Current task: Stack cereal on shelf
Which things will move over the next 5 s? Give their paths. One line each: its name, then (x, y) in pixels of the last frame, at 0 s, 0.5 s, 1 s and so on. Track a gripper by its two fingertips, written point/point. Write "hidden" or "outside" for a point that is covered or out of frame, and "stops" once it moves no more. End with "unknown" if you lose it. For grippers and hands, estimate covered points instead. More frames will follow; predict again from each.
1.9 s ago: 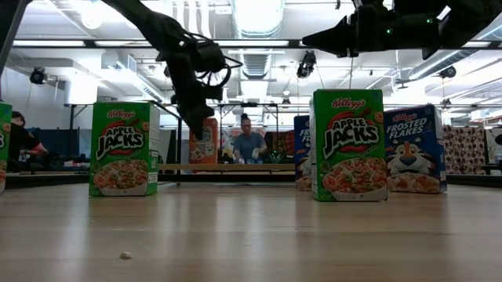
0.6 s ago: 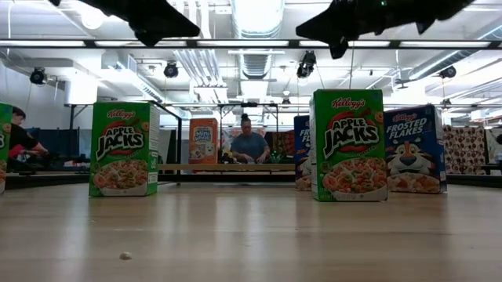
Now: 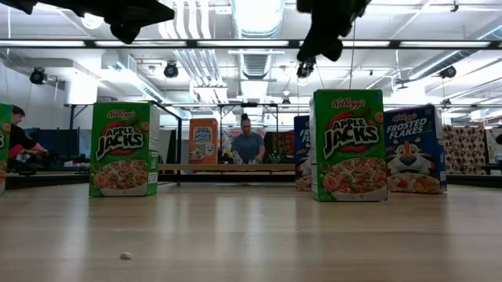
blue Frosted Flakes box: (320, 153) (320, 153) (320, 153) (320, 153) (320, 153) (320, 152) (281, 115) (257, 100) (256, 119) (254, 132) (252, 138)
robot's right gripper: (298, 61)/(298, 61) (312, 93)/(312, 93) (316, 102)/(312, 107) (317, 111)/(314, 117) (314, 125)/(313, 129) (315, 126)/(314, 129) (280, 79)/(281, 83) (253, 82)/(254, 83) (255, 100)/(255, 100) (255, 119)/(255, 119) (253, 120)/(253, 119)

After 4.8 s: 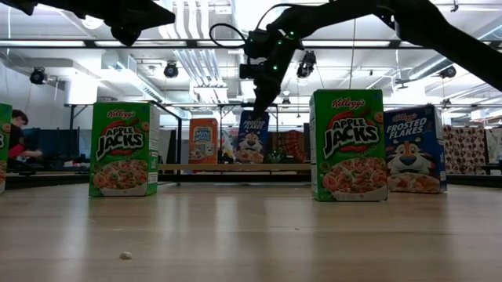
robot's right gripper: (253, 120)/(253, 119) (253, 120)/(253, 120) (252, 116)/(254, 116) (257, 94)/(259, 97) (262, 134)/(262, 134) (257, 135)/(257, 135) (258, 135)/(258, 135) (277, 143)/(277, 143) (267, 142)/(267, 142) (278, 142)/(278, 142) (247, 152)/(247, 152)

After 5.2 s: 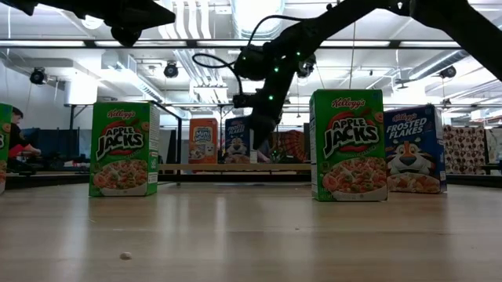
robot's right gripper: (254, 150)/(254, 150) (246, 131)/(246, 131) (237, 122)/(237, 122) (244, 123)/(244, 123) (248, 124)/(248, 124) (233, 117)/(233, 117) (234, 117)/(234, 117) (235, 122)/(235, 122) (237, 124)/(237, 124) (236, 128)/(236, 128) (235, 127)/(236, 127)

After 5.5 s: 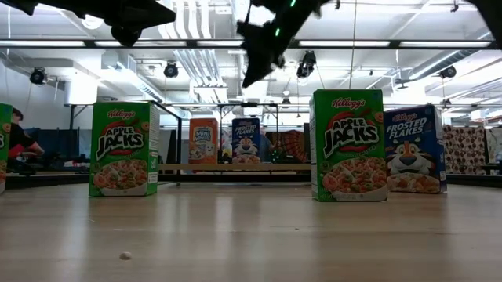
robot's right gripper: (243, 89)/(243, 89) (278, 42)/(278, 42) (326, 37)/(326, 37) (332, 30)/(332, 31) (348, 48)/(334, 67) (354, 95)/(338, 102) (354, 92)/(340, 99) (362, 89)/(346, 102) (365, 107)/(352, 114) stops

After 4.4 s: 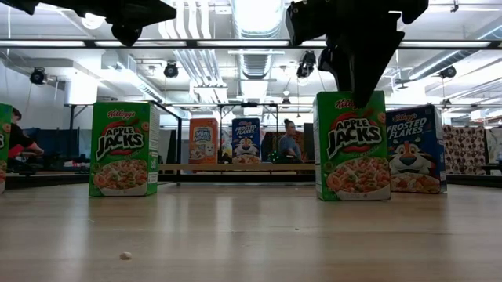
green Apple Jacks box: (351, 146) (351, 146) (351, 145) (352, 144) (352, 143) (316, 110) (279, 78) (292, 107) (300, 133) (300, 139) (299, 139)
robot's right gripper: (363, 107)/(351, 114) (362, 107)/(349, 113) (352, 94)/(340, 102) (350, 96)/(340, 104) (350, 95)/(341, 101) (324, 64)/(318, 72) (283, 49)/(282, 54) (291, 86)/(290, 87) (298, 112)/(297, 111) (298, 122)/(296, 122) (296, 121)/(293, 121)

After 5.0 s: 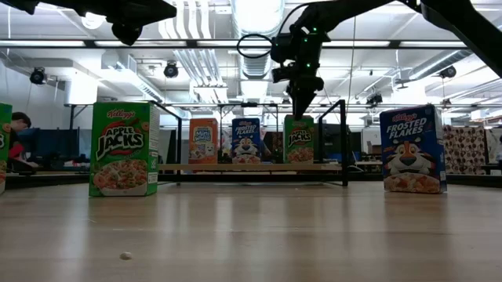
robot's right gripper: (296, 121)/(293, 121) (291, 119)/(289, 119) (290, 118)/(288, 118) (280, 96)/(280, 97) (285, 123)/(285, 123) (292, 137)/(292, 137) (288, 137)/(288, 137) (289, 137)/(289, 137) (293, 137)/(293, 137) (281, 138)/(281, 138) (281, 137)/(281, 137)

